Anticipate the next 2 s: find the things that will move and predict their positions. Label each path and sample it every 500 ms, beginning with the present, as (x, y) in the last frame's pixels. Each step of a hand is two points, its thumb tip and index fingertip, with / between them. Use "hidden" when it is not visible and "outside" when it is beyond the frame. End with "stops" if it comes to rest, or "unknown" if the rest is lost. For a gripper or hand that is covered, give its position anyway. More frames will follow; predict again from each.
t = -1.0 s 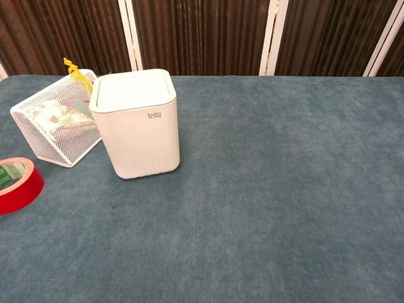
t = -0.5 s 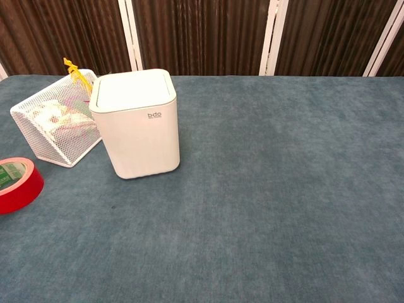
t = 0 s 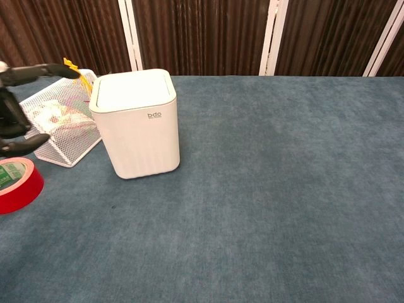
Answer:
white trash bin lid: (133, 89) (133, 89) (133, 89) (133, 85) (126, 64)
left robot hand: (49, 136)/(80, 76) (122, 134)/(142, 90) (131, 137)/(149, 95) (123, 139)/(145, 90) (101, 104)/(133, 44)

